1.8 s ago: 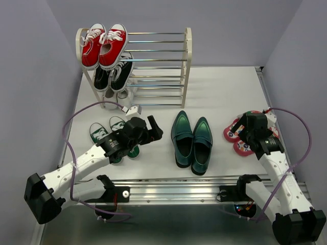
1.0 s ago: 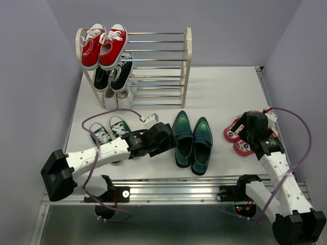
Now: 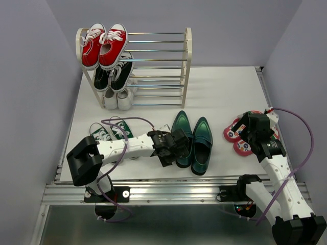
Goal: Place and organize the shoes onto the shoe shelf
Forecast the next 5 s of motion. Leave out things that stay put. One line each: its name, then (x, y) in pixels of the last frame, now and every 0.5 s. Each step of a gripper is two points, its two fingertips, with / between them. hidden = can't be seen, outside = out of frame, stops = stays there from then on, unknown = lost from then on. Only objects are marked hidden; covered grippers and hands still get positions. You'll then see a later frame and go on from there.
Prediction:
green loafer: (182, 139) (183, 138) (180, 138) (173, 135) (161, 126) (153, 119) (152, 117) (152, 112) (151, 106) (151, 100) (149, 97)
robot's left gripper: (172, 164)/(186, 157) (177, 160)/(178, 159) (172, 160)/(173, 160) (160, 157)/(161, 157) (149, 153)/(149, 153) (142, 141)/(142, 140) (142, 139)/(142, 139) (139, 133)/(139, 132) (140, 127)/(140, 127) (142, 119)/(142, 118) (140, 114)/(141, 114)

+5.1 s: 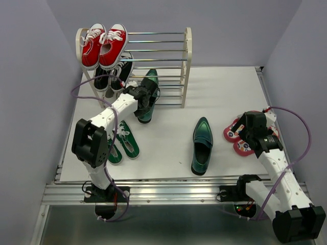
green loafer: (148, 96) (149, 91) (149, 89) (148, 88) stops
robot's left gripper: (140, 114)/(141, 114) (141, 109)/(142, 108) (140, 104)/(140, 104) (140, 102)/(140, 102) (140, 103)/(141, 103) (138, 102)/(142, 100) (137, 101)/(146, 95) (136, 101)/(147, 94) (141, 103)/(157, 97) (141, 98)/(157, 97) (139, 98)/(156, 98)

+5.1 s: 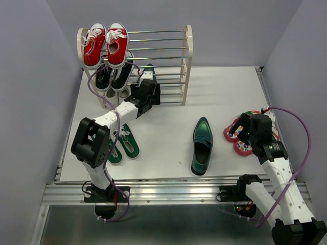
robot's left gripper: (139, 98)/(155, 98) (143, 98)/(152, 97) (146, 98)/(152, 97) (149, 98)/(153, 97) (144, 99)/(155, 97) (141, 109)/(152, 106) (131, 125)/(146, 120) (126, 135)/(141, 128) stops
robot's right gripper: (232, 128)/(248, 137) (232, 128)/(248, 137) (232, 128)/(248, 137) (232, 128)/(248, 137) (233, 127)/(249, 137) (229, 128)/(245, 137) (222, 134)/(237, 141) (204, 143)/(220, 146) (189, 151)/(208, 151) (193, 161)/(213, 161) (192, 162)/(211, 164)

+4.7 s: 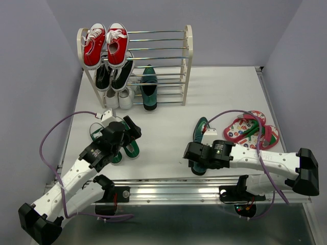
green loafer: (202, 146) (202, 146) (201, 146) (197, 142) (188, 133) (182, 125) (176, 116) (172, 108) (170, 101) (168, 96) (167, 92)
robot's right gripper: (193, 162)/(212, 162) (192, 161)/(211, 163) (199, 161)/(205, 162) (201, 158)/(203, 158) (193, 149)/(194, 149) (184, 139)/(186, 139) (181, 128)/(183, 128) (175, 117)/(176, 118) (173, 111)/(175, 111) (171, 105)/(173, 105) (170, 101)/(171, 102)

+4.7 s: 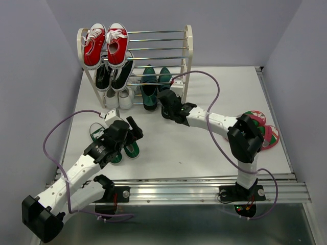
robot's right gripper: (170, 104)/(171, 104) (170, 99)/(171, 99) (170, 99)/(172, 99) (168, 98)/(170, 98) (168, 97)/(169, 97) (164, 94)/(172, 95) (159, 92)/(174, 95) (158, 92)/(175, 94) (173, 106)/(190, 109) (218, 117)/(234, 126) (233, 113)/(246, 122)

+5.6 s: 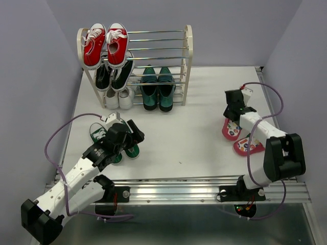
pink patterned flip-flop: (236, 121) (198, 131) (186, 133) (175, 135) (169, 136) stops
robot's left gripper: (128, 141)/(143, 134) (129, 141)/(144, 134) (130, 142)/(144, 135) (130, 143)/(144, 136) (131, 144)/(145, 137) (141, 150)/(156, 146) (154, 156)/(171, 157) (157, 154)/(174, 158) (158, 151)/(174, 155) (158, 147)/(174, 151) (159, 145)/(176, 149)
robot's right gripper: (231, 114)/(231, 114) (193, 126)/(194, 126) (176, 138)/(177, 138) (159, 132)/(161, 132) (151, 133)/(167, 135) (184, 143)/(202, 145) (199, 137)/(217, 141) (200, 136)/(218, 140) (198, 135)/(216, 138) stops

